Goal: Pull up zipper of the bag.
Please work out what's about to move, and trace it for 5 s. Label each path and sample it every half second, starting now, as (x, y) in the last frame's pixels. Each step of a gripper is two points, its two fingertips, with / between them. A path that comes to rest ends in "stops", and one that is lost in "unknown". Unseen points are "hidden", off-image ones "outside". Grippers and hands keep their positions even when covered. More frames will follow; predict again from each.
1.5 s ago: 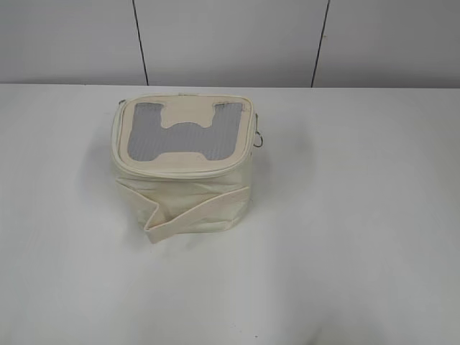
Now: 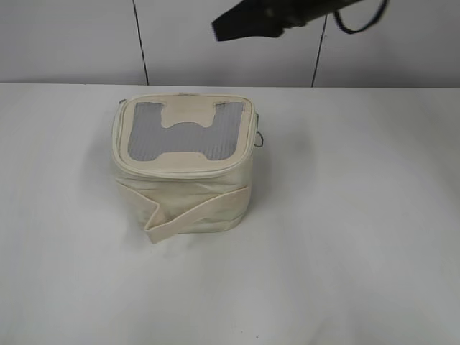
metal ring zipper pull: (121, 104) (120, 106) (119, 108) (119, 109) (118, 109) (118, 109) (118, 110) (121, 107) hidden (103, 134) (101, 167)
robot's left gripper: outside outside outside outside (39, 43)/(46, 37) (80, 88)/(84, 92) (107, 115)/(110, 125) (123, 116)/(127, 127) (121, 133)/(121, 133) (89, 138)/(89, 138) (85, 195)/(85, 195)
robot's right gripper: (218, 28)/(228, 22) (167, 75)/(178, 68) (161, 103)/(168, 99) (164, 105)/(166, 104) stops

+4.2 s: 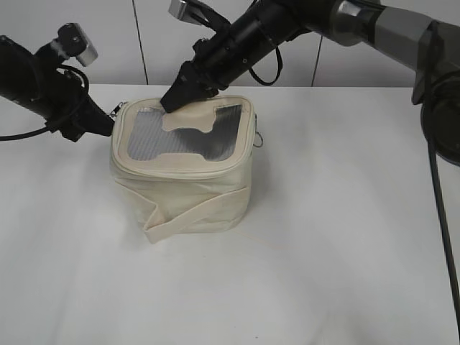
metal ring zipper pull: (115, 112) (98, 145) (126, 177) (175, 197) (179, 198) (170, 196) (171, 196) (174, 197) stops
robot's left gripper: (114, 132)/(114, 132) (81, 147)/(81, 147) (112, 213)/(112, 213) (172, 212)/(172, 212) (127, 168)/(139, 178) (154, 50)/(163, 52) (219, 82)/(226, 89) (219, 85)/(228, 91) (214, 84)/(221, 91) (216, 101)/(223, 108) (217, 108)/(218, 109)
robot's right gripper: (166, 105)/(168, 105) (164, 105)/(166, 105) (164, 104)/(166, 104) (165, 103)/(167, 103) (224, 70)/(236, 74) (293, 79)/(301, 85) (307, 138)/(316, 137) (305, 135)/(317, 132) (304, 135)/(317, 131) (303, 135)/(316, 132) (287, 151)/(298, 139)

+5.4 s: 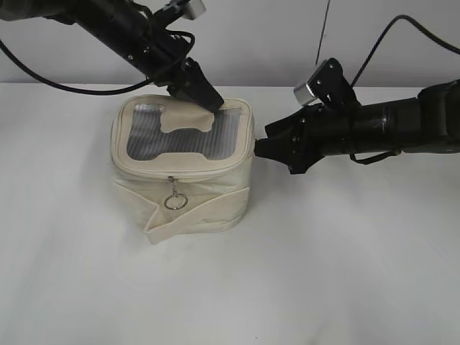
metal ring zipper pull: (175, 196) (177, 197) (177, 197) (176, 196) (180, 195) (195, 186) (174, 185) (178, 190) stops
metal ring zipper pull: (256, 139) hidden hidden hidden (264, 149) (238, 181) (195, 184) (204, 189) stops
robot's left gripper: (217, 108)/(218, 109) (217, 108)/(218, 109) (217, 108)/(218, 109) (217, 108)/(218, 109) (218, 107)/(219, 107) (217, 100)/(218, 100) (216, 101)/(217, 101) (204, 65)/(213, 66) (103, 17)/(116, 19) outside outside
robot's right gripper: (258, 148)/(270, 134) (255, 150)/(266, 137) (246, 147)/(257, 136) (248, 150)/(249, 149) (268, 168)/(268, 167) (242, 198)/(242, 198) (187, 203)/(187, 203) (221, 221)/(242, 211) (370, 234)/(394, 220) outside outside

